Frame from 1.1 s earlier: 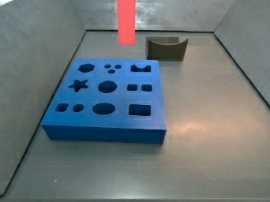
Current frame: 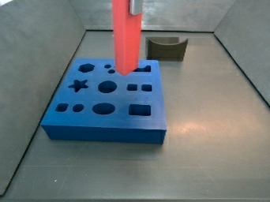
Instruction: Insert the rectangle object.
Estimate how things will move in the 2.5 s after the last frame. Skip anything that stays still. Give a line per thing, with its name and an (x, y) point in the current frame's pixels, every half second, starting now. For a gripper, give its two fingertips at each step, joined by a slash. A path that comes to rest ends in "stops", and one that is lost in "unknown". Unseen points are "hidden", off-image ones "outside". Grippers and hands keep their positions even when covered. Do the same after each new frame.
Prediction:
red rectangular peg: (127, 26) (127, 33) (126, 43) (140, 65) (138, 75) (143, 82)
robot gripper: (137, 14)/(119, 8) (133, 21)/(123, 13) (126, 34)/(126, 25) (140, 58)/(140, 49) (138, 70)/(139, 59) (143, 77)/(143, 67)

